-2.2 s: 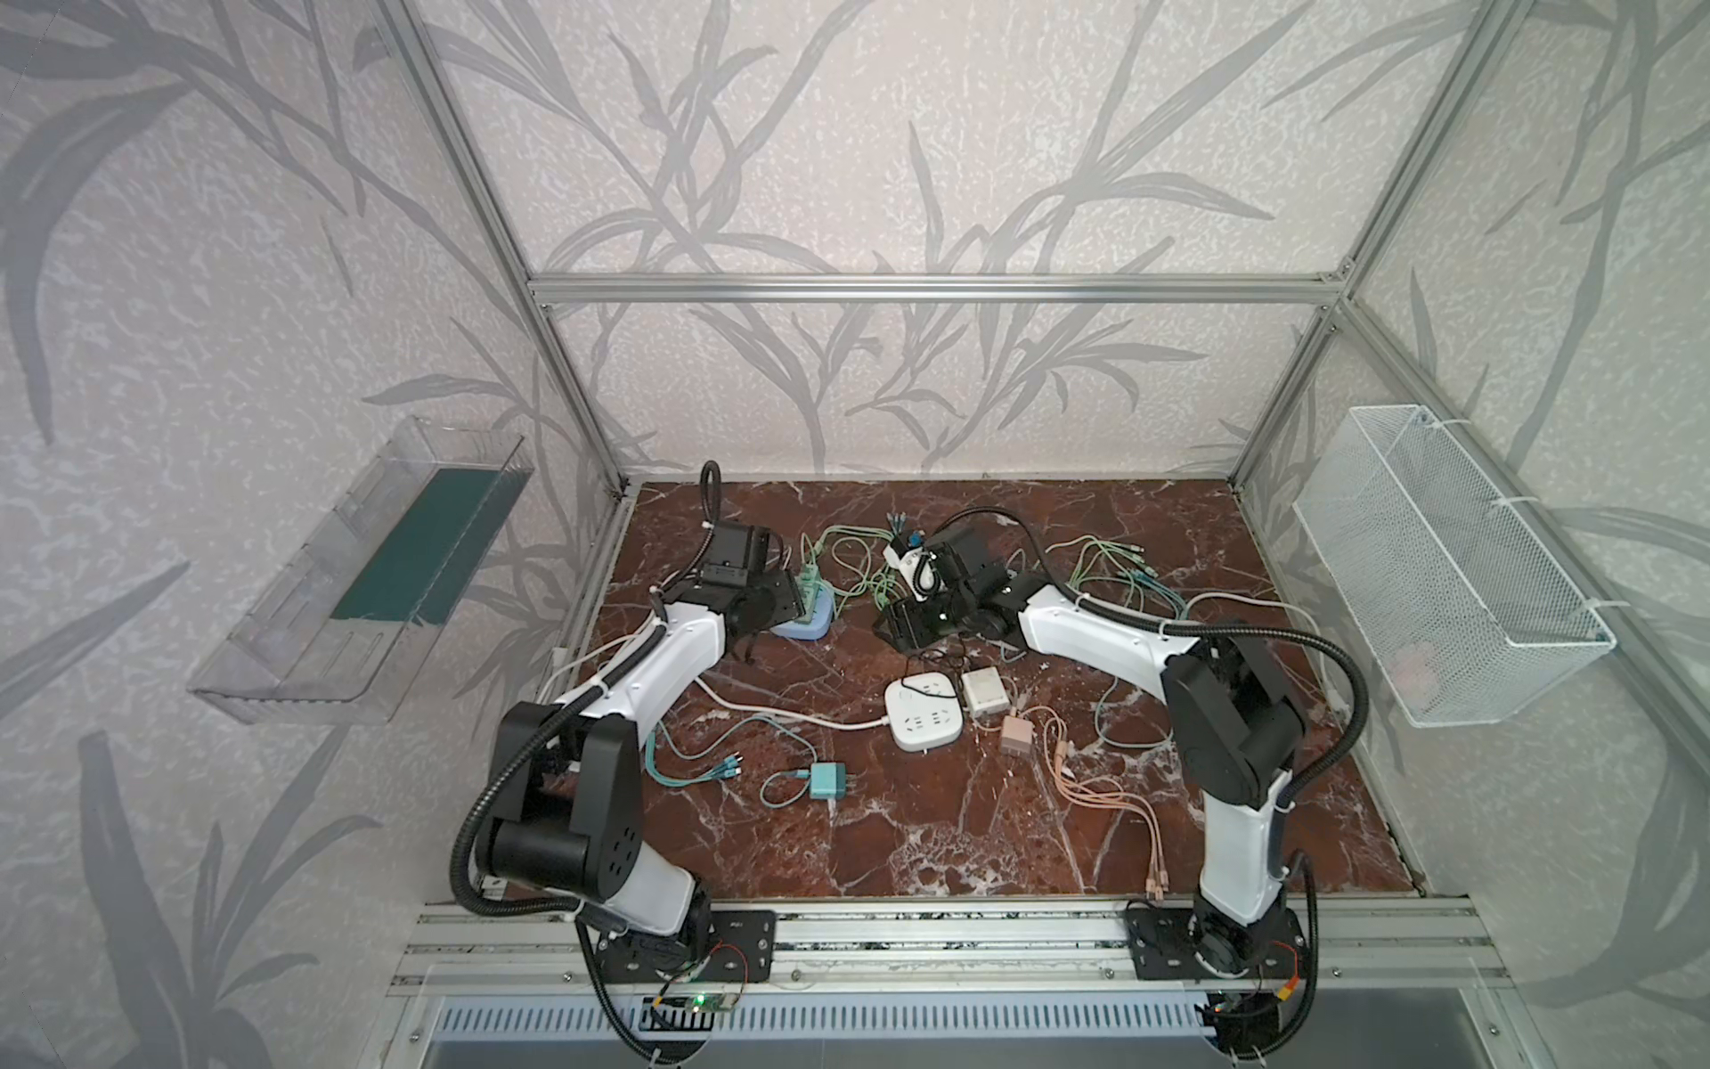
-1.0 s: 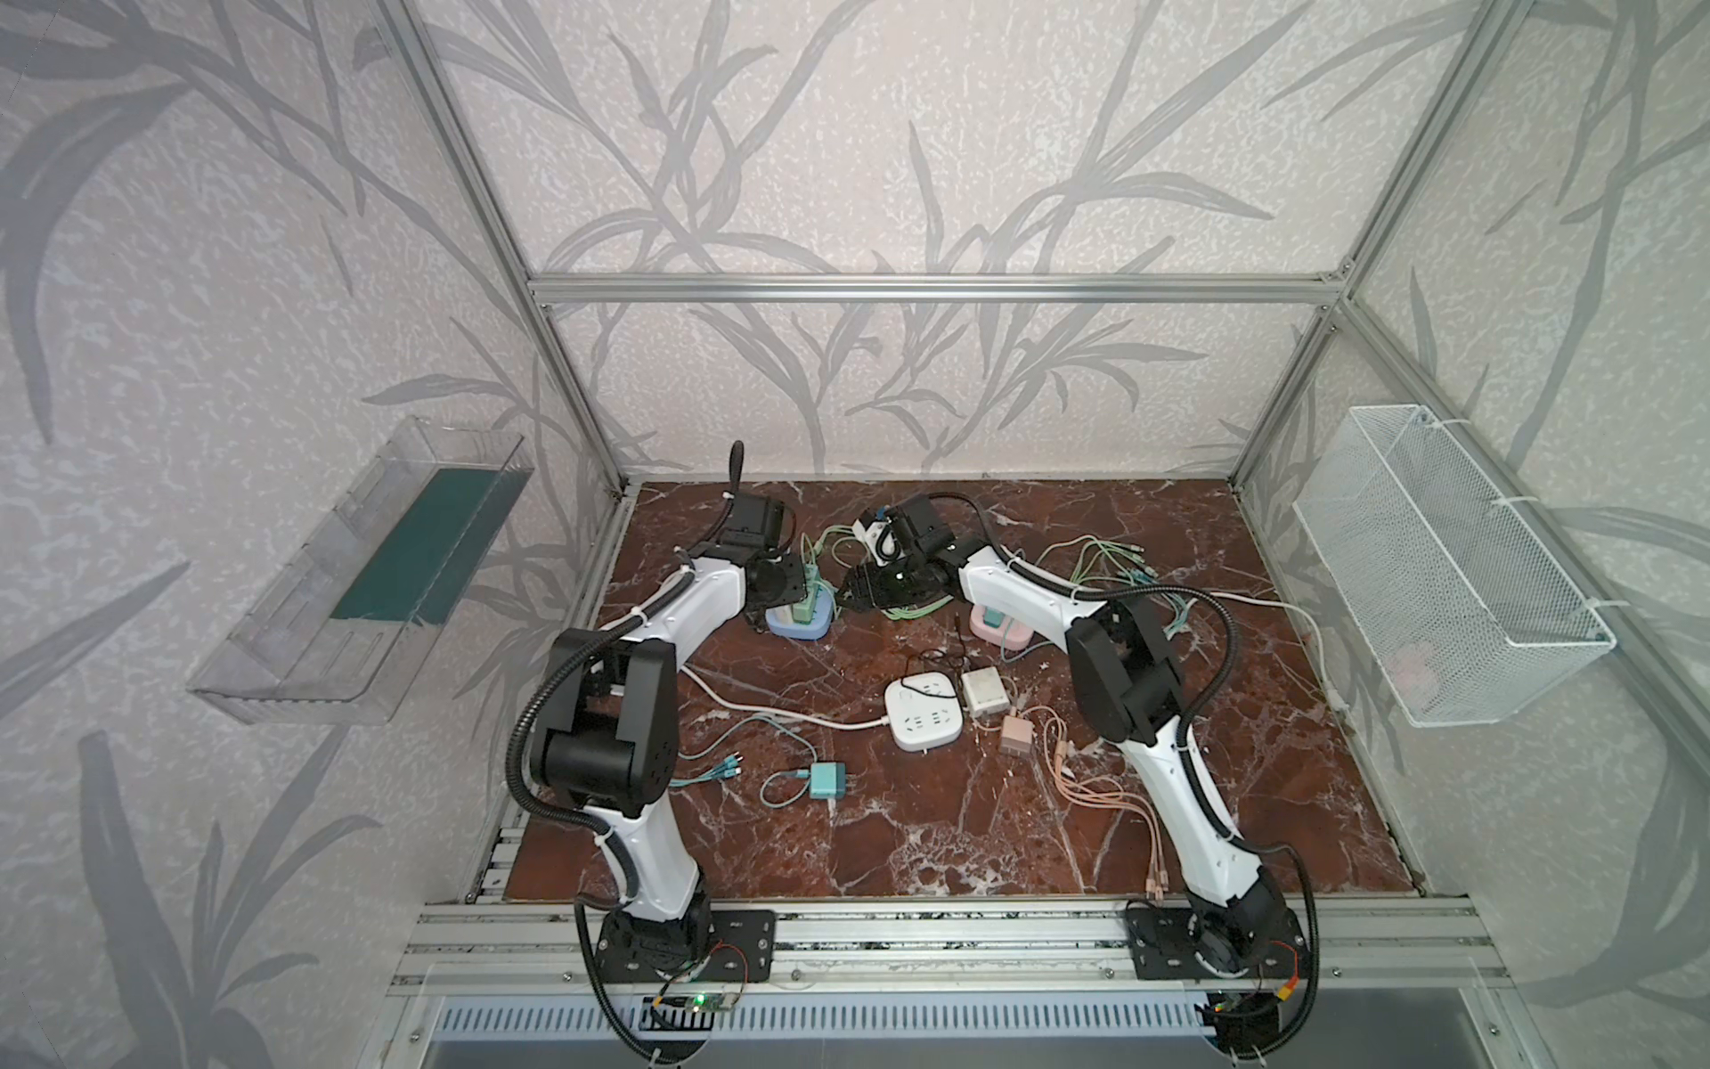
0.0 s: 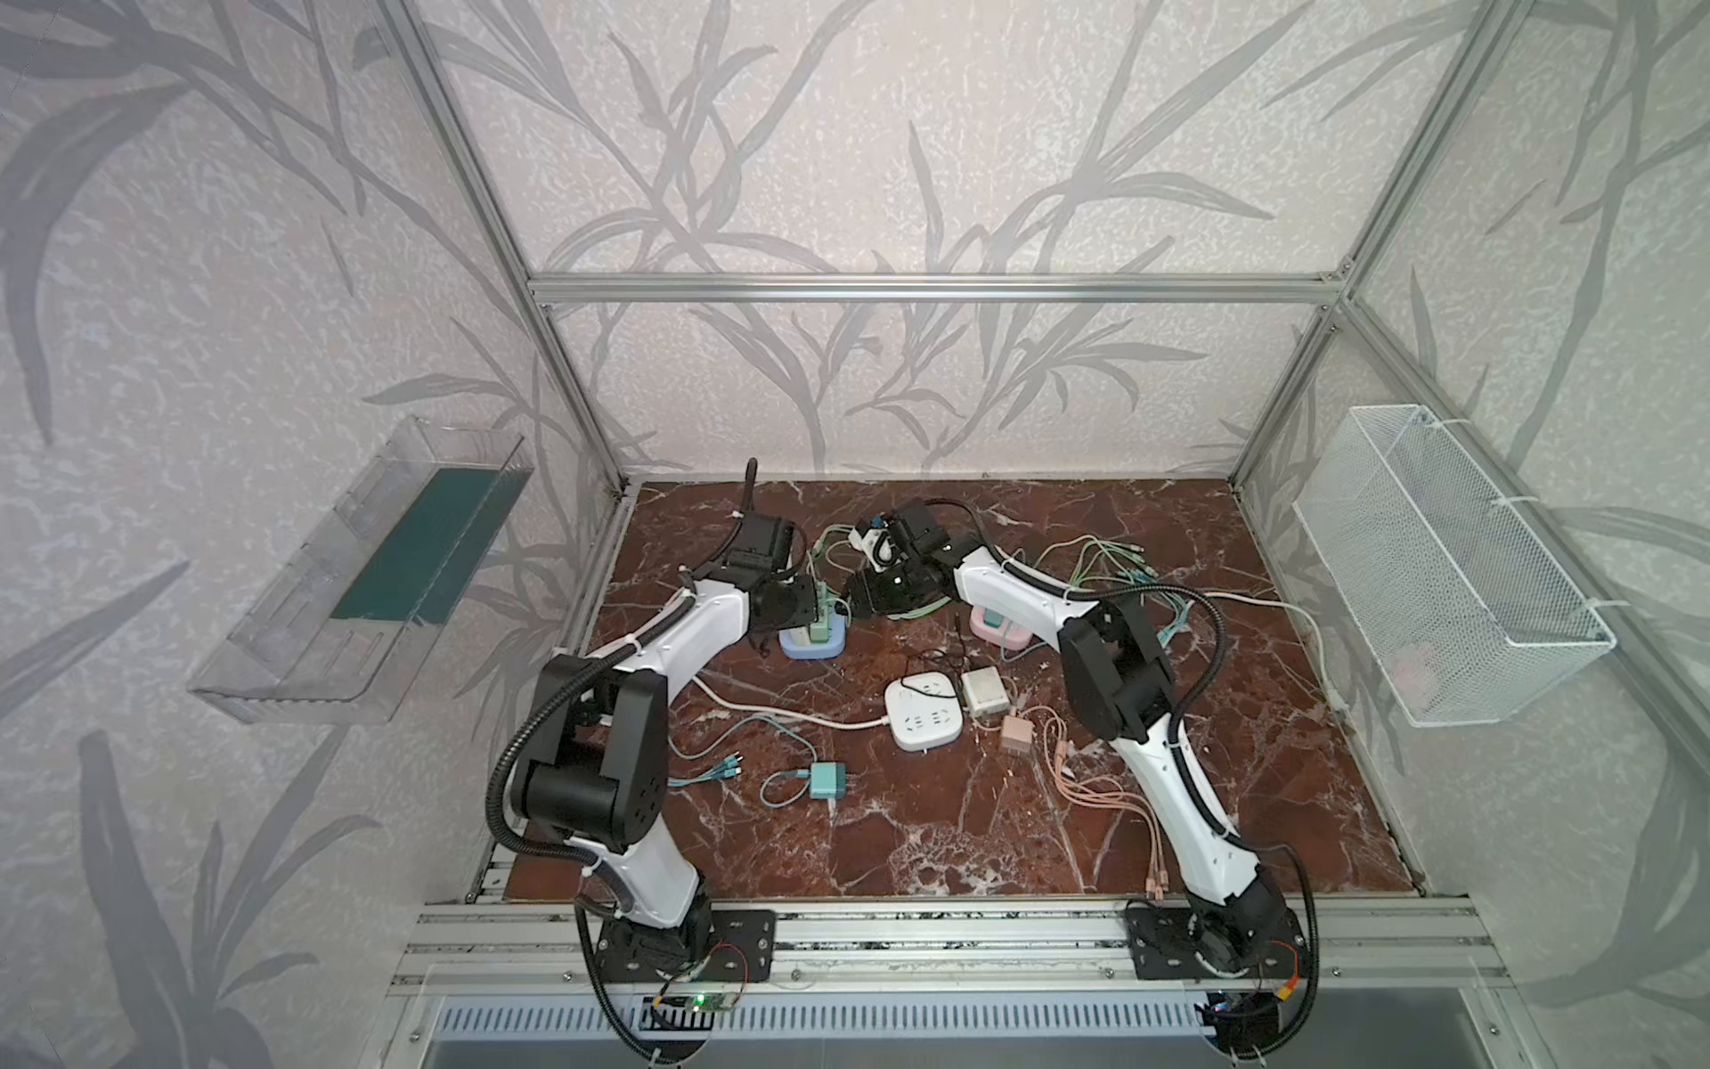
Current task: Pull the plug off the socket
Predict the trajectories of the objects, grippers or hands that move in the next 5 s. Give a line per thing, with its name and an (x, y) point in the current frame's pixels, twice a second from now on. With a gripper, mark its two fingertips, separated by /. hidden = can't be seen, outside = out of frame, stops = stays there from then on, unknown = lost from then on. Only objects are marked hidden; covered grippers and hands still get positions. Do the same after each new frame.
robot's right gripper: (836, 607)/(862, 604) (837, 626)/(861, 623) (841, 633)/(861, 628) stops

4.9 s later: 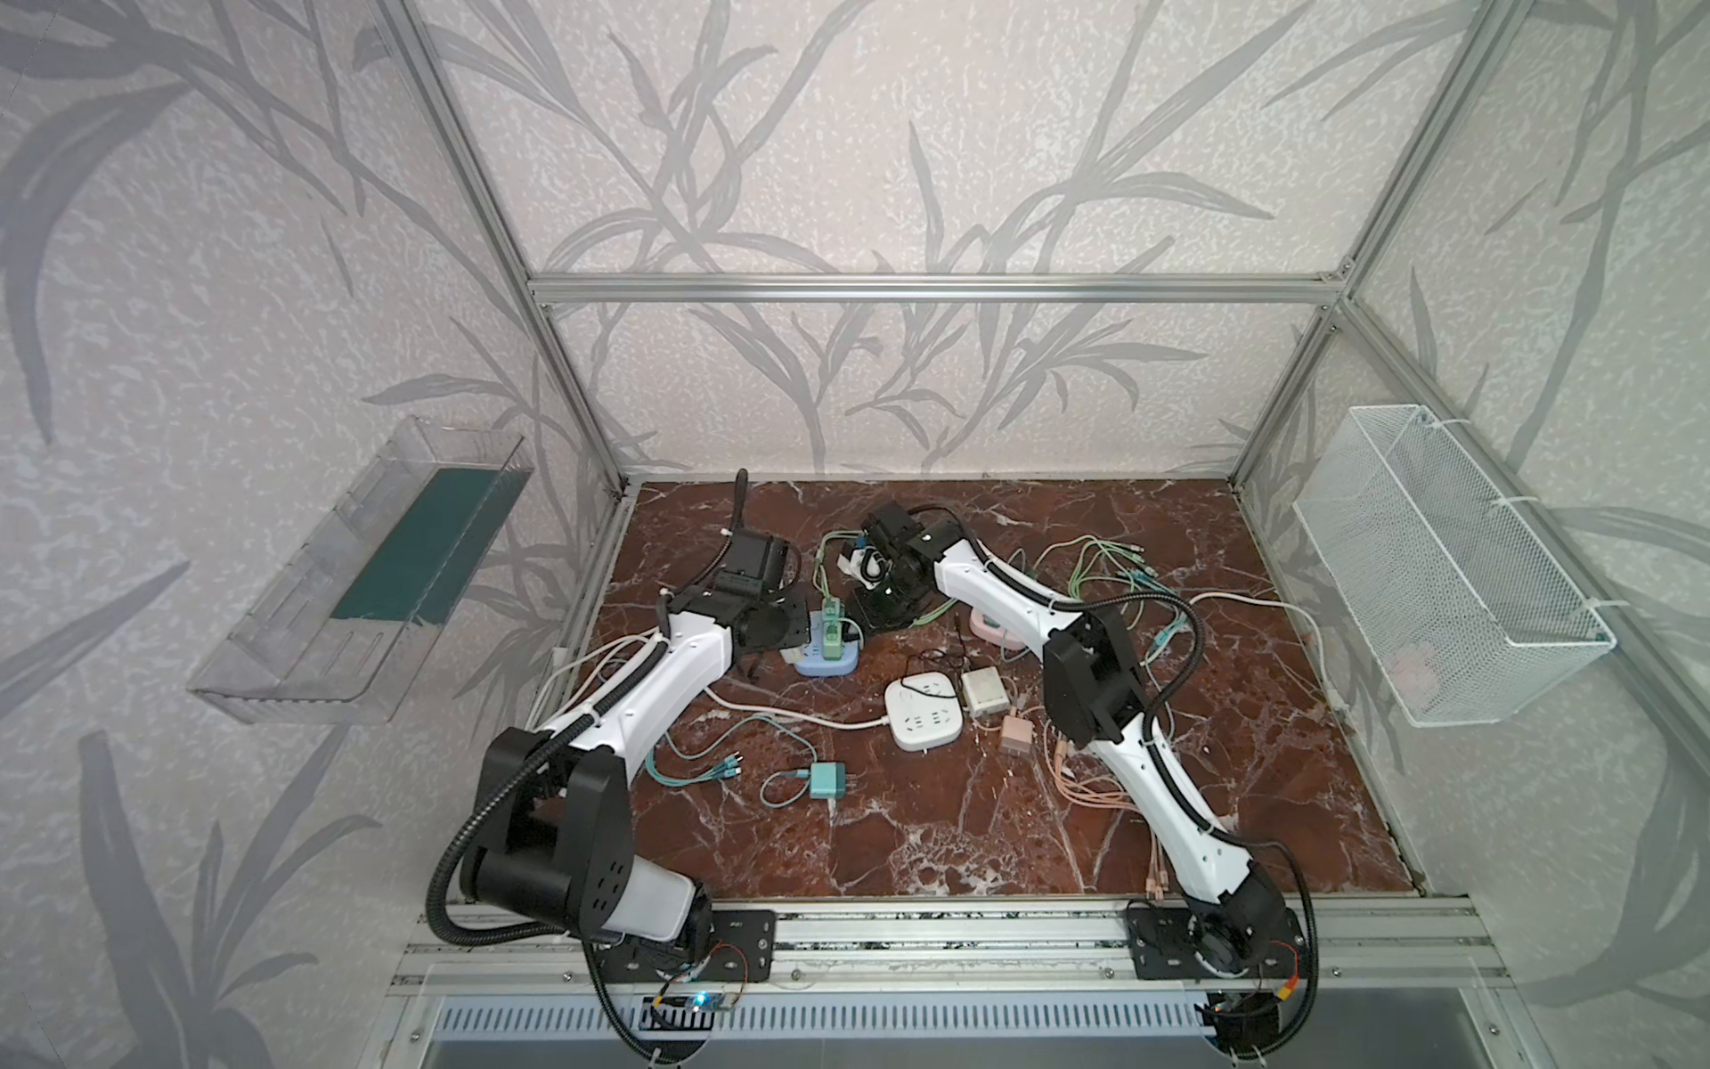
white plug: (791, 647) (784, 670) (792, 680) stops
robot's left gripper: (781, 627)/(796, 624) (771, 655)/(784, 650) (783, 660)/(795, 655) (782, 673)/(793, 666) (766, 684)/(795, 668) (744, 681)/(782, 661) (750, 662)/(797, 648) (791, 655)/(834, 650) (806, 645)/(847, 643) (814, 643)/(849, 641) (820, 640)/(846, 639)

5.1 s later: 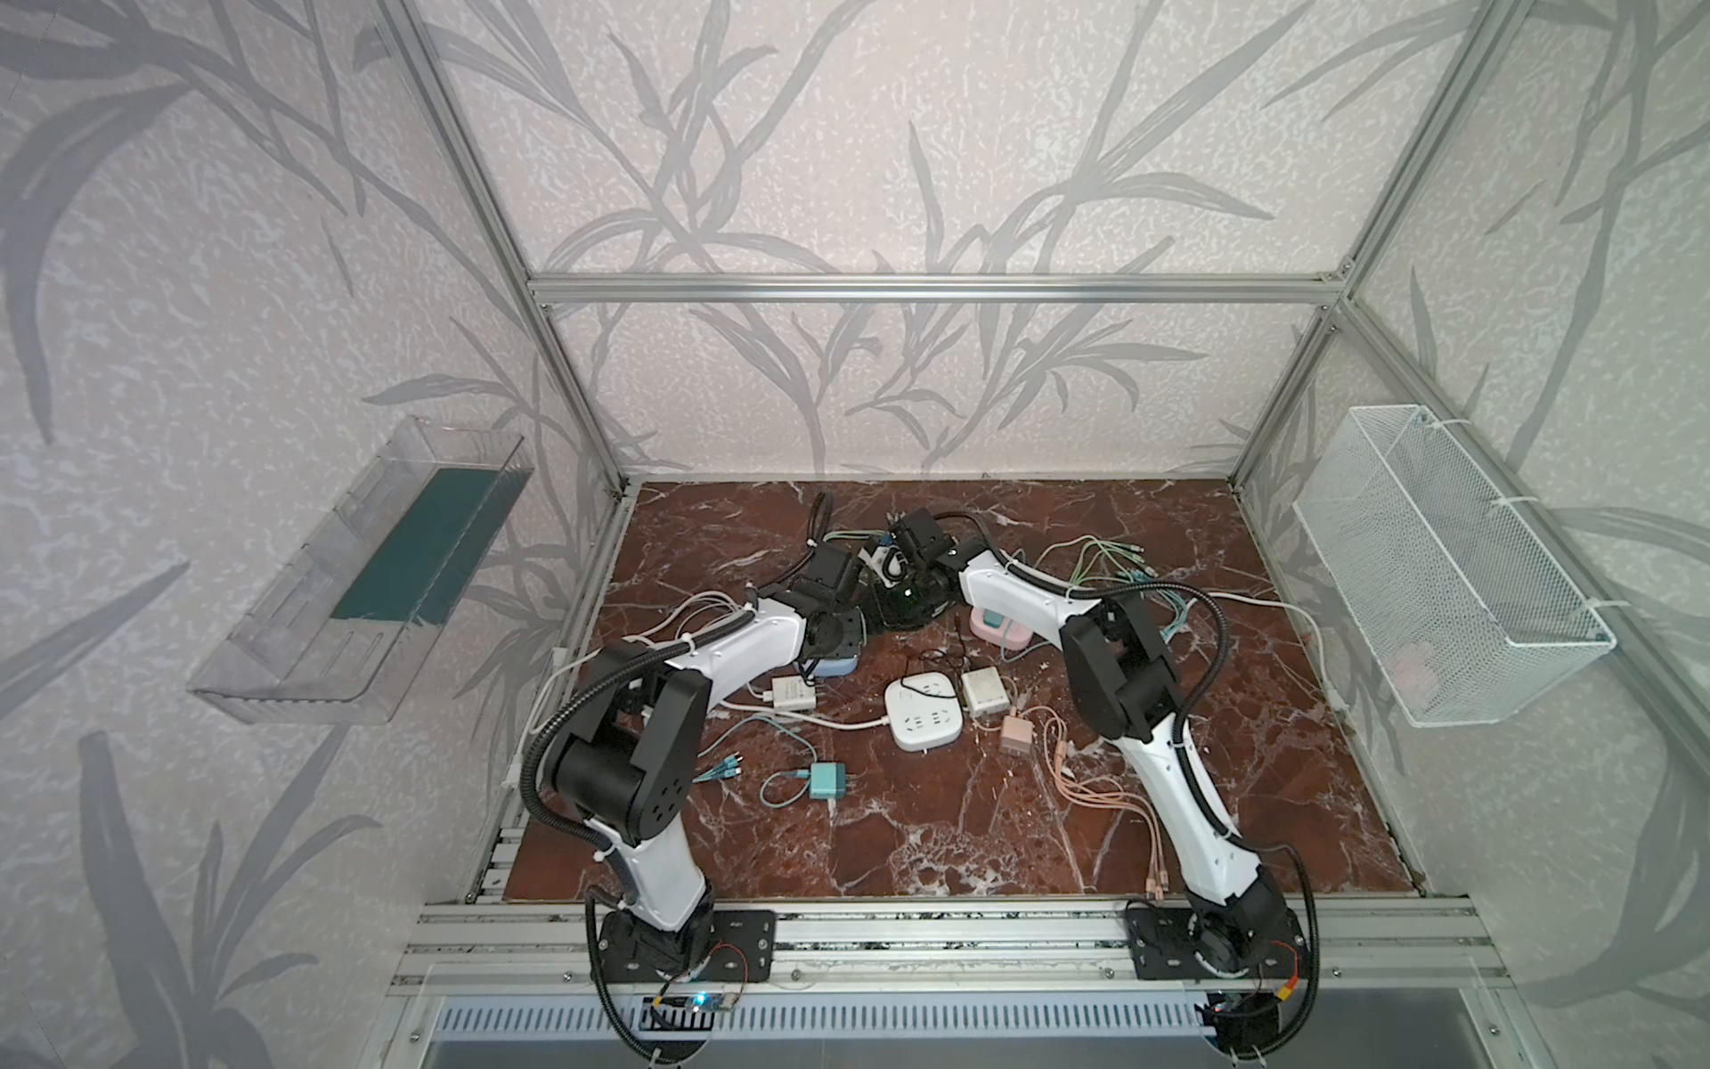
robot's left gripper: (822, 640)/(845, 639) (828, 639)/(843, 639) (831, 639)/(846, 638) (831, 638)/(847, 637) (834, 638)/(849, 639) (836, 640)/(851, 641) (833, 630)/(849, 631) (836, 645)/(852, 645) (847, 673)/(863, 673) stops
robot's right gripper: (847, 631)/(872, 629) (847, 636)/(870, 633) (851, 640)/(872, 635) (855, 639)/(877, 634) (853, 639)/(878, 634) (854, 638)/(879, 634) (853, 634)/(880, 629) (849, 632)/(881, 628) (854, 622)/(889, 619) (875, 616)/(911, 616) (881, 608)/(917, 608)

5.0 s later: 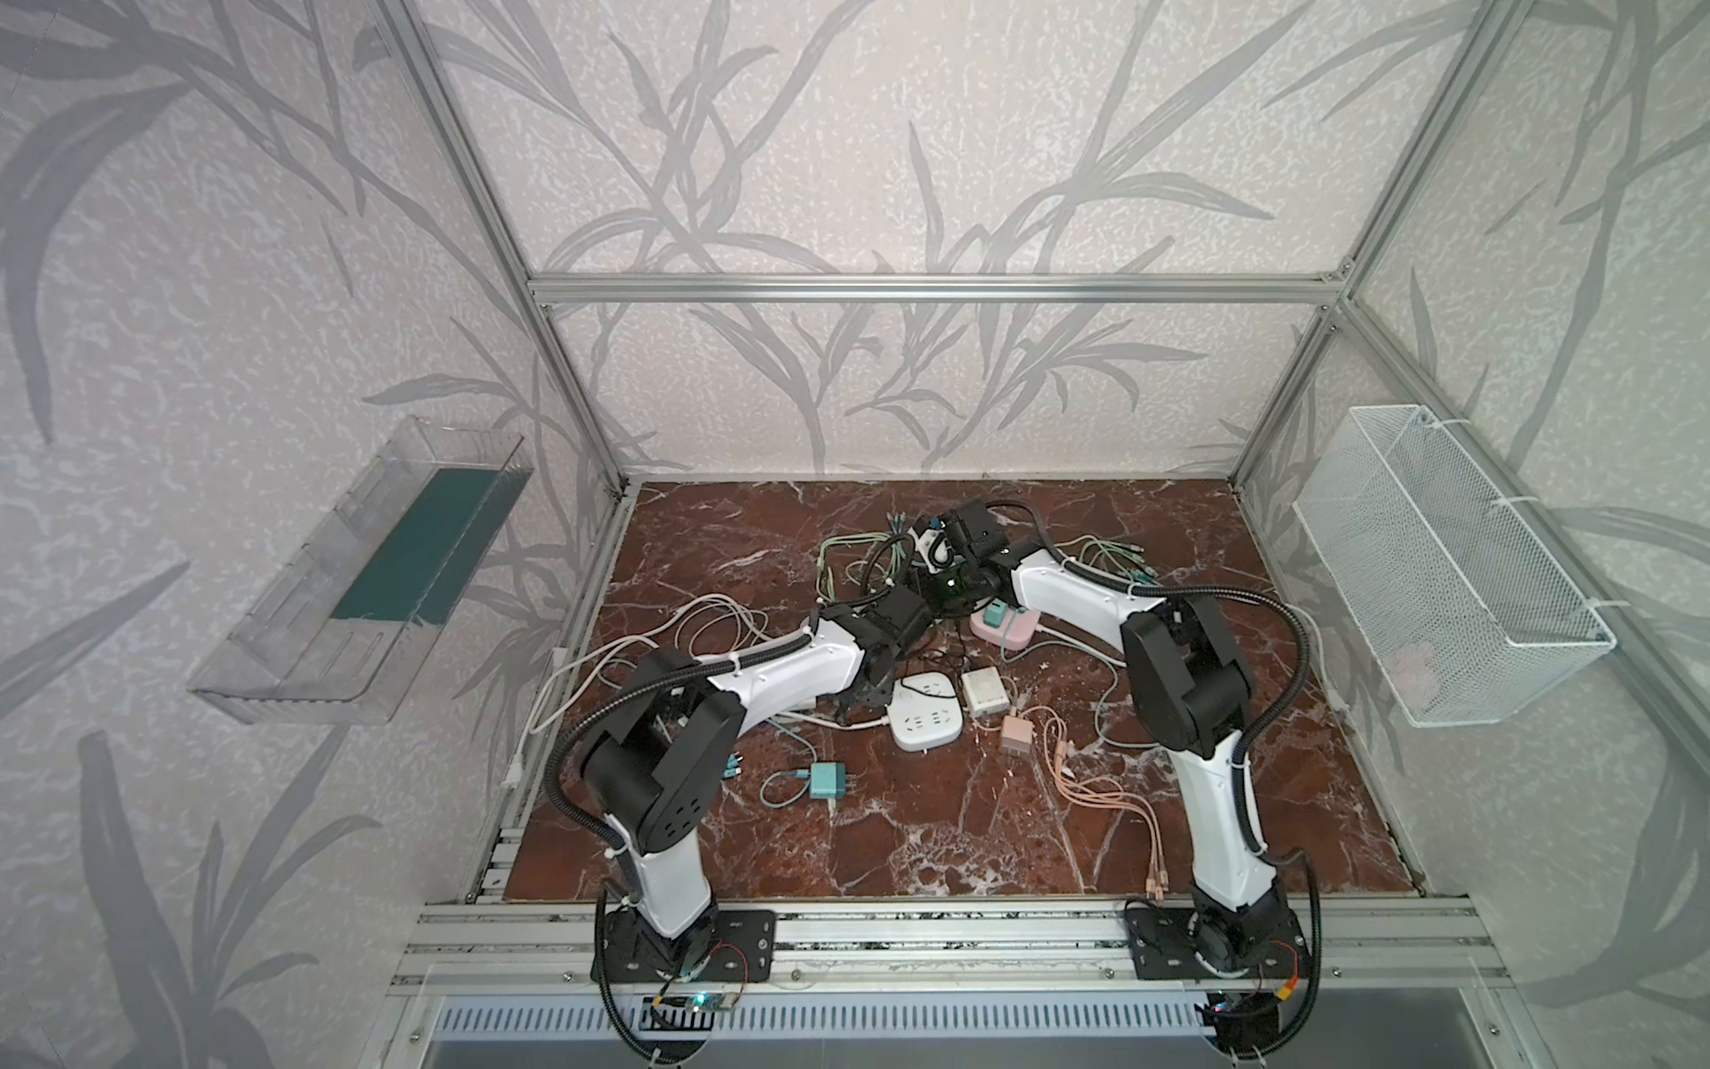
robot's left gripper: (839, 682)/(859, 686) (845, 677)/(887, 688) (848, 678)/(898, 692) (849, 683)/(886, 694) (843, 662)/(886, 670) (799, 655)/(849, 653) (802, 633)/(849, 630) (817, 622)/(851, 620) (823, 622)/(849, 621) stops
robot's right gripper: (881, 608)/(917, 608) (887, 615)/(923, 616) (892, 611)/(927, 613) (893, 612)/(922, 614) (886, 621)/(911, 621) (870, 625)/(890, 624) (856, 629)/(874, 628) (856, 639)/(874, 639) stops

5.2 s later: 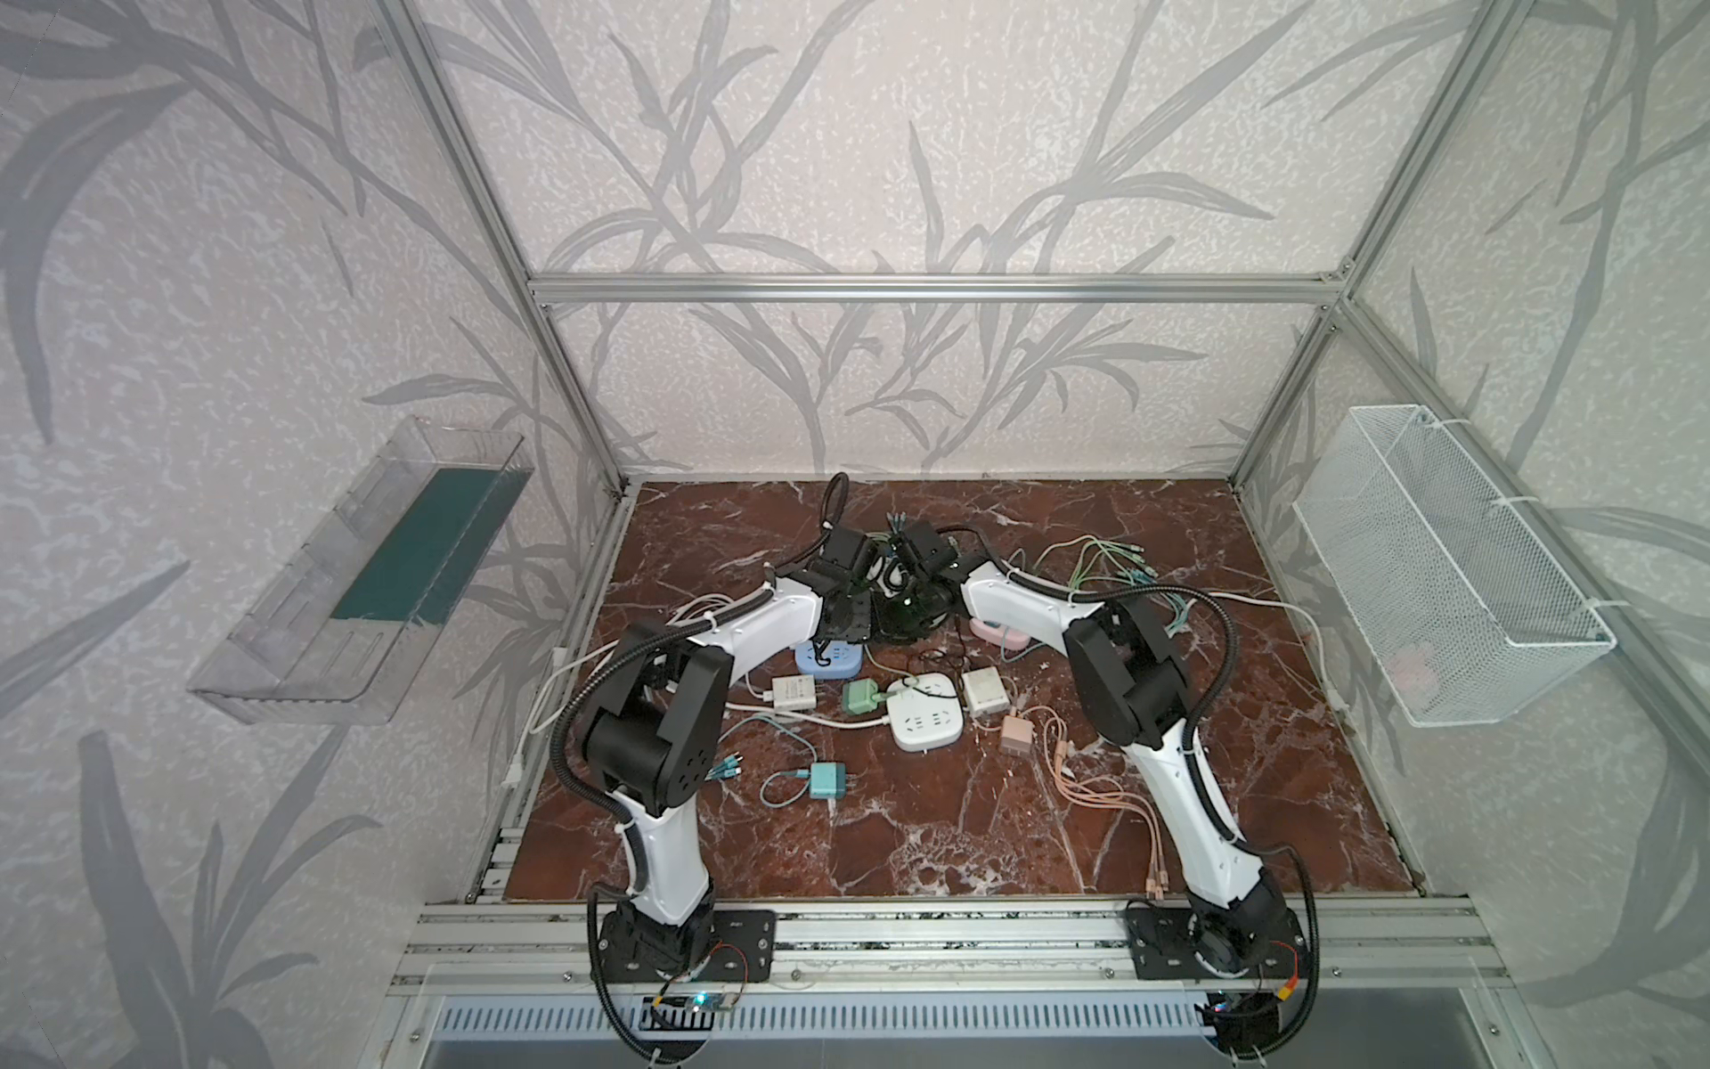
robot's left gripper: (832, 621)/(847, 621) (831, 620)/(846, 620) (832, 609)/(847, 609) (830, 600)/(846, 601) (836, 590)/(851, 590) (848, 593)/(861, 590) (855, 599)/(866, 595) (842, 608)/(865, 601) (811, 602)/(849, 592) (864, 582)/(908, 585) (928, 588)/(973, 600)
robot's right gripper: (847, 641)/(864, 642) (846, 644)/(863, 644) (844, 644)/(862, 644) (843, 644)/(868, 644) (852, 622)/(877, 621) (895, 616)/(920, 614) (926, 607)/(951, 604) (984, 604)/(1013, 603) (1028, 610)/(1059, 614) (1050, 627)/(1078, 637) (1044, 632)/(1070, 643)

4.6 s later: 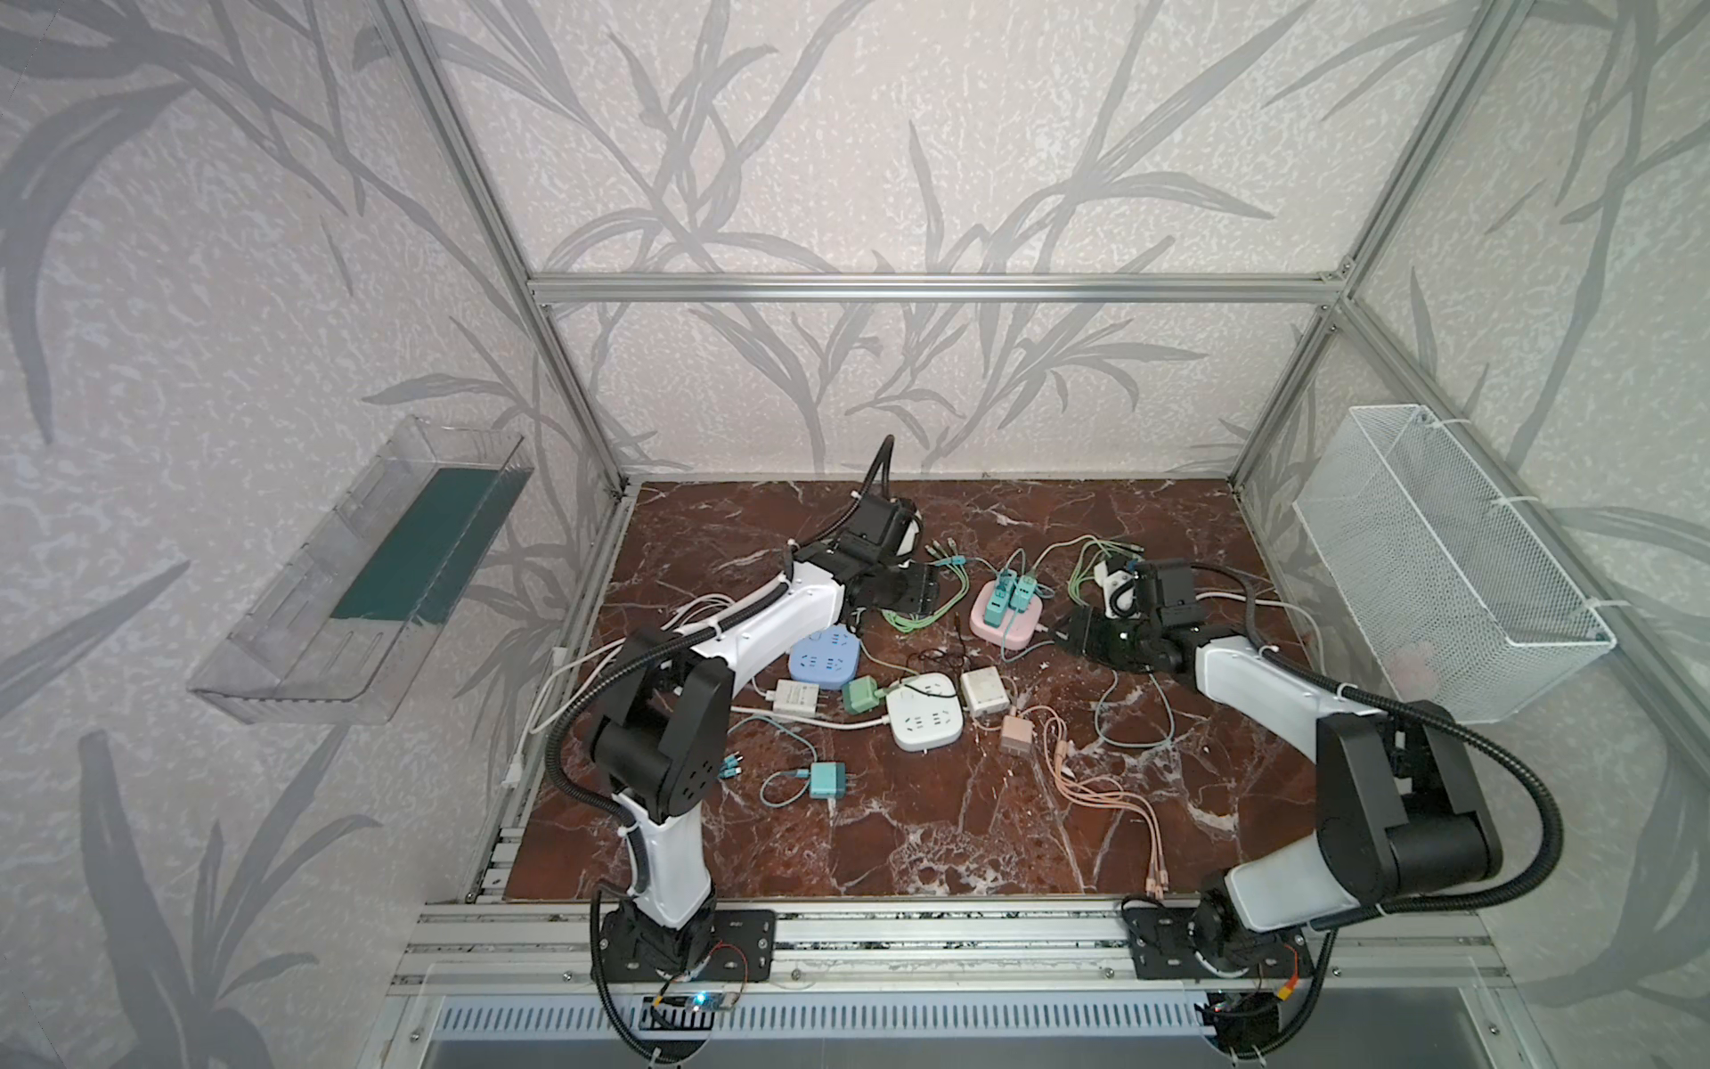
robot's left gripper: (890, 583)/(935, 589) (936, 595)/(981, 608) (946, 592)/(992, 607) (949, 593)/(995, 607) (966, 591)/(1010, 606) (973, 599)/(1011, 611) (982, 609)/(1003, 616) stops
robot's right gripper: (1050, 632)/(1076, 641) (1041, 630)/(1067, 641) (1033, 626)/(1057, 640) (1025, 621)/(1047, 636) (1022, 617)/(1044, 630) (1030, 610)/(1051, 622) (1032, 606)/(1056, 615) (1019, 611)/(1042, 619) (1017, 618)/(1038, 622) stops

